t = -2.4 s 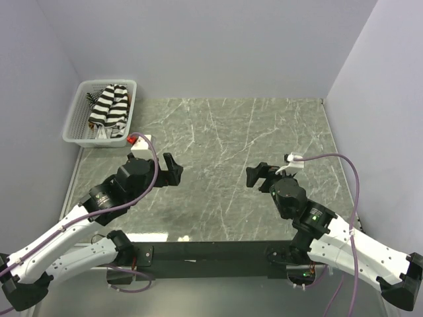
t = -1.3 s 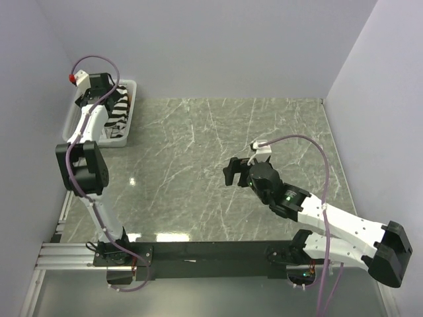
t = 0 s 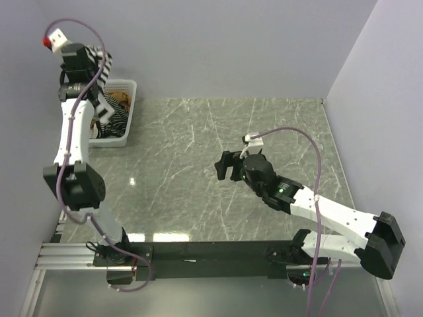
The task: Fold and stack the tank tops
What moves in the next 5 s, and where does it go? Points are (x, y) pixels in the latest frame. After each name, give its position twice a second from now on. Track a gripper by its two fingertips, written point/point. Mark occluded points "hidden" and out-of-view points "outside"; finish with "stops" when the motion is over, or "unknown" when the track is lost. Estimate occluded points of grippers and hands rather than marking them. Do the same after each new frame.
wide-striped black and white tank top: (98, 81) (176, 78) (215, 157) (215, 157) (215, 157) (215, 157) (219, 148) (224, 137) (225, 144) (220, 176) (220, 178)
robot's left gripper: (92, 66)/(92, 66) (166, 75)/(167, 75) (178, 141)/(189, 135) (182, 139)/(191, 136) (182, 141)/(193, 141) (187, 142)/(191, 142) (190, 136)/(190, 136) (202, 83)/(202, 83) (175, 137)/(175, 137) (161, 188)/(170, 183) (154, 189)/(163, 183)
robot's right gripper: (216, 163)/(237, 160) (239, 146)/(261, 147) (240, 171)/(260, 172) (223, 173)/(241, 174) (217, 171)/(234, 173) (218, 164)/(231, 168) (235, 157)/(235, 157) (263, 84)/(263, 84) (247, 132)/(249, 132) (243, 198)/(255, 200) (241, 220)/(251, 223)

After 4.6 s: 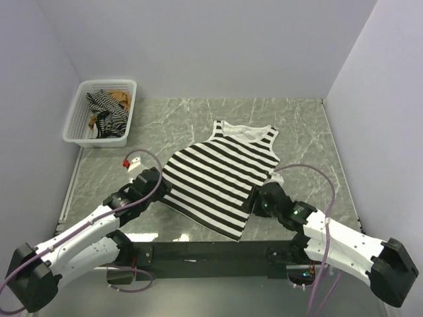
wide-striped black and white tank top: (220, 178) (220, 178) (220, 178) (221, 177) (223, 174) (228, 168) (232, 166) (233, 163) (233, 159) (232, 162) (230, 164)
robot's left gripper: (161, 188)/(170, 183) (151, 190)/(160, 184) (145, 190)/(153, 183) (148, 185)/(157, 179) (151, 180)/(159, 174) (169, 193)/(177, 188) (181, 195)/(187, 192) (193, 186)/(193, 186) (181, 163)/(183, 163) (183, 164)/(193, 161) (174, 193)/(183, 190)
robot's right gripper: (242, 205)/(254, 207) (242, 224)/(251, 227) (235, 234)/(245, 236) (237, 237)/(241, 237) (253, 225)/(253, 225) (275, 183)/(275, 183) (276, 160)/(276, 160) (280, 157)/(280, 157) (280, 173)/(280, 173) stops

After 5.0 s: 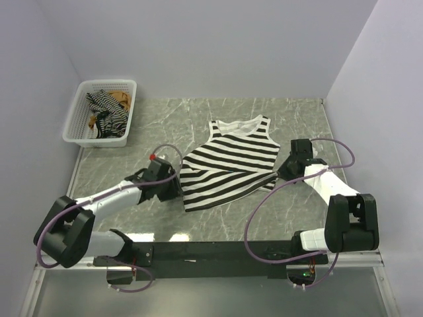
wide-striped black and white tank top: (230, 164) (230, 164) (230, 164) (231, 164) (229, 150) (218, 116) (210, 73) (208, 102) (197, 180) (188, 201) (188, 201)
robot's left gripper: (175, 196)/(183, 193) (177, 205)/(184, 201) (182, 206)/(189, 203) (186, 204)/(186, 204) (185, 159)/(185, 159) (156, 80)/(156, 80) (139, 26)/(139, 26) (142, 105)/(142, 105) (153, 187)/(159, 181) (175, 183)/(175, 182) (183, 187)/(184, 187)
robot's right gripper: (280, 175)/(280, 175) (279, 176)/(279, 176) (278, 176)/(278, 176) (277, 178)/(277, 178) (278, 166)/(278, 166) (282, 82)/(282, 82) (273, 33)/(273, 33) (275, 116)/(275, 116) (270, 184)/(278, 189) (246, 183)/(251, 186) (238, 165)/(242, 168)

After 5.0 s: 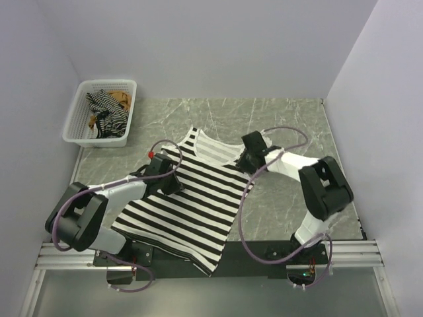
wide-striped black and white tank top: (188, 201) (189, 200) (200, 192) (210, 174) (212, 168) (216, 166) (225, 162) (237, 170) stops
robot's left gripper: (183, 188)/(183, 187) (191, 179)/(191, 179) (205, 166)/(206, 166) (218, 149)/(218, 149) (218, 145)/(219, 142) (185, 139)/(189, 134) (174, 176)/(175, 175) (192, 201)/(194, 200) (167, 159)/(171, 155) (169, 142)/(172, 139) (171, 142)/(174, 139)
robot's right gripper: (238, 167)/(242, 169) (243, 152)/(246, 153) (242, 134)/(246, 136) (250, 104)/(259, 110) (245, 175)/(254, 179) (249, 166)/(255, 170) (266, 160)/(272, 165) (276, 157)/(284, 162) (227, 185)/(233, 186) (178, 223)/(185, 221) (183, 220)/(190, 219)

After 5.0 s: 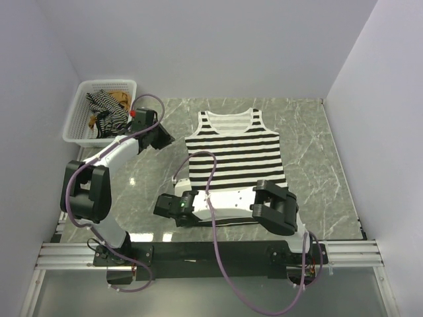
wide-striped black and white tank top: (238, 170) (237, 171) (239, 173) (237, 174) (232, 175) (222, 174) (220, 174) (223, 175) (224, 175) (222, 176) (218, 176)
robot's left gripper: (171, 142)/(174, 139) (172, 152)/(176, 148) (178, 160)/(183, 156) (182, 153)/(185, 151) (179, 150)/(179, 150) (161, 142)/(161, 142) (186, 135)/(186, 135) (202, 137)/(202, 137) (202, 137)/(209, 134) (194, 134)/(194, 134) (188, 135)/(188, 135)
robot's right gripper: (184, 220)/(190, 219) (193, 222)/(193, 222) (198, 228)/(198, 228) (199, 226)/(199, 226) (197, 229)/(197, 229) (178, 226)/(178, 226) (203, 223)/(203, 223) (214, 226)/(214, 226) (218, 226)/(224, 226) (213, 218)/(218, 218) (194, 229)/(198, 228)

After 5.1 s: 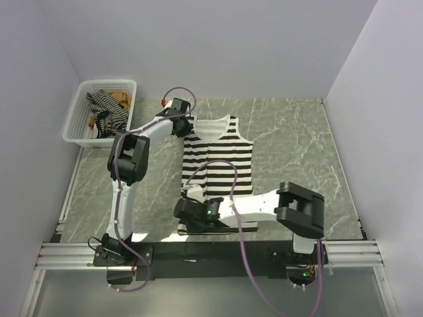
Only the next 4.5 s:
wide-striped black and white tank top: (217, 176) (210, 177) (210, 177) (210, 177) (210, 177) (210, 177) (210, 178) (213, 177) (212, 176) (209, 176)
robot's left gripper: (188, 134)/(188, 134) (185, 117)/(191, 114) (204, 124)/(209, 122) (229, 188)/(235, 188) (238, 218)/(244, 219) (241, 231)/(248, 233) (242, 233)/(246, 235) (239, 234)/(239, 234) (224, 224)/(224, 224) (204, 223)/(204, 223)
robot's right gripper: (188, 228)/(192, 227) (172, 212)/(181, 209) (245, 149)/(252, 152) (249, 145)/(253, 147) (250, 148)/(250, 148) (251, 151)/(251, 151) (252, 153)/(252, 153) (257, 152)/(257, 152) (259, 150)/(259, 150) (238, 141)/(238, 141)

